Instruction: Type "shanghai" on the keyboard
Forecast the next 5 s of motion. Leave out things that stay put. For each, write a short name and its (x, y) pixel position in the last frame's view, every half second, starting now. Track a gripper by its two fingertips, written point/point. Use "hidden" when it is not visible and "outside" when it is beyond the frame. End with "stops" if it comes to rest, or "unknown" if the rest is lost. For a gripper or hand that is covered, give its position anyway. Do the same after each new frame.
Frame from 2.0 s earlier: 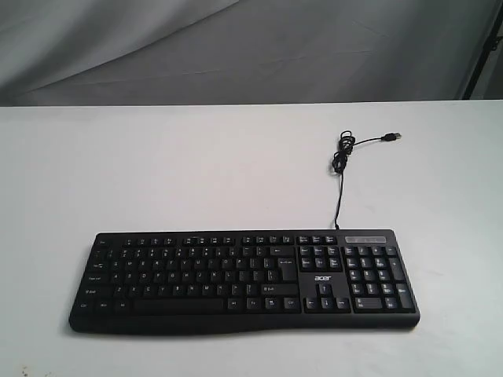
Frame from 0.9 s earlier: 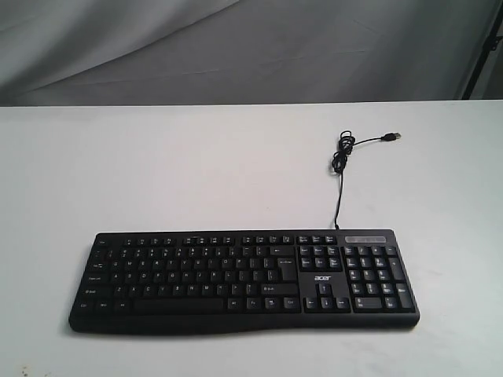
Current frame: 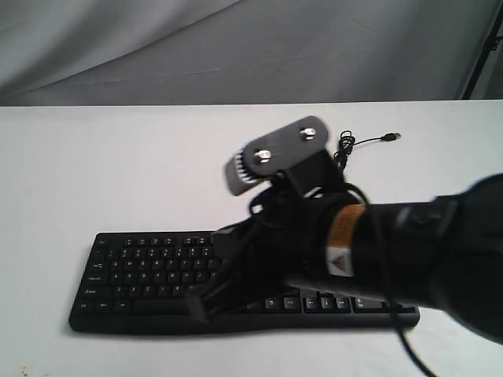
robot's right gripper: (213, 246)/(213, 246) (128, 267)/(128, 267) (110, 267)/(110, 267) (115, 277)/(115, 277) (123, 272)/(123, 272) (124, 274)/(124, 274) (119, 266)/(119, 266) (173, 265)/(173, 265) (176, 262)/(176, 262) (178, 269)/(178, 269) (181, 273)/(181, 273)

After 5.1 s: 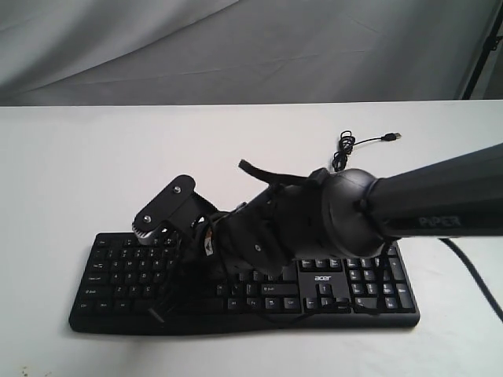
robot's right gripper: (180, 268)/(180, 268) (105, 268)/(105, 268) (108, 272)/(108, 272) (109, 273)/(109, 273) (171, 272)/(171, 272) (186, 287)/(186, 287) (185, 288)/(185, 288) (177, 273)/(177, 273) (167, 276)/(167, 276) (165, 275)/(165, 275) (164, 261)/(164, 261)

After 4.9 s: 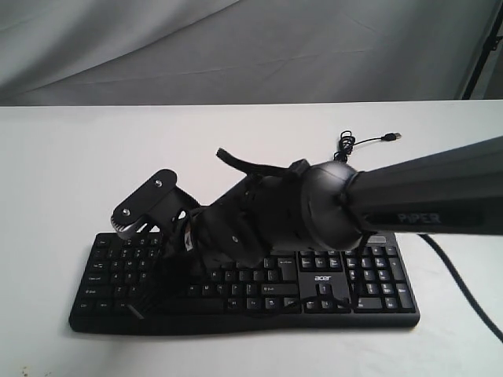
robot's right gripper: (165, 266)/(165, 266) (174, 270)/(174, 270) (173, 267)/(173, 267) (179, 274)/(179, 274) (182, 267)/(182, 267) (181, 265)/(181, 265) (182, 269)/(182, 269) (177, 274)/(177, 274) (178, 276)/(178, 276) (109, 267)/(109, 267) (110, 275)/(110, 275)

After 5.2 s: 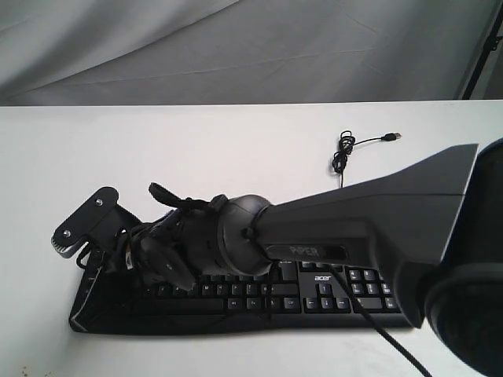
robot's right gripper: (109, 274)/(109, 274) (164, 249)/(164, 249) (203, 256)/(203, 256) (204, 259)/(204, 259) (206, 262)/(206, 262) (233, 229)/(233, 229) (335, 325)/(335, 325) (415, 292)/(415, 292) outside outside outside

